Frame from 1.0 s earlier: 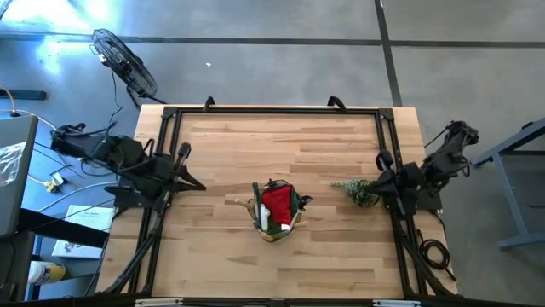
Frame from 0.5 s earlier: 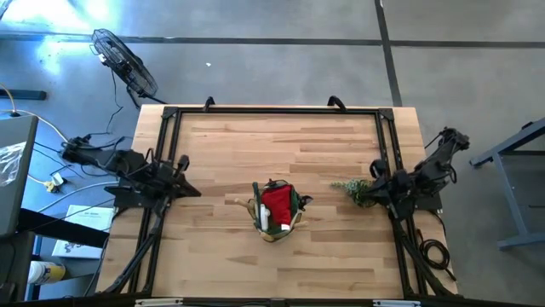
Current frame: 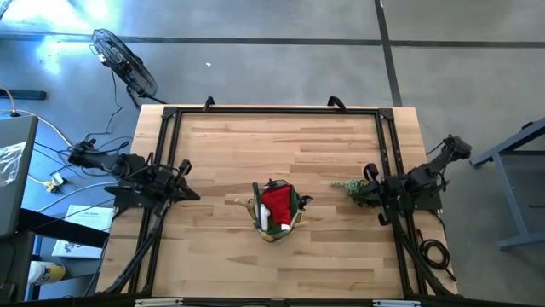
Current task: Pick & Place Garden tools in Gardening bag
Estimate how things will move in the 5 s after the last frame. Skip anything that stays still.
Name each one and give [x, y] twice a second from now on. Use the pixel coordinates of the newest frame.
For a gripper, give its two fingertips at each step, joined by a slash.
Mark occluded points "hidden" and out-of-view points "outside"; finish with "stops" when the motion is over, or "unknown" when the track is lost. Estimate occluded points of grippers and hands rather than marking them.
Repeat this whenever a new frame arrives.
robot's left gripper: [201, 199]/[201, 199] [201, 199]/[201, 199] [201, 199]/[201, 199] [201, 199]/[201, 199] [201, 199]/[201, 199] [201, 203]/[201, 203] [202, 213]/[202, 213] [204, 215]/[204, 215] [208, 211]/[208, 211] [212, 200]/[212, 200] [217, 185]/[217, 185]
robot's right gripper: [353, 197]/[353, 197] [347, 191]/[347, 191] [344, 189]/[344, 189] [345, 187]/[345, 187] [344, 184]/[344, 184] stops

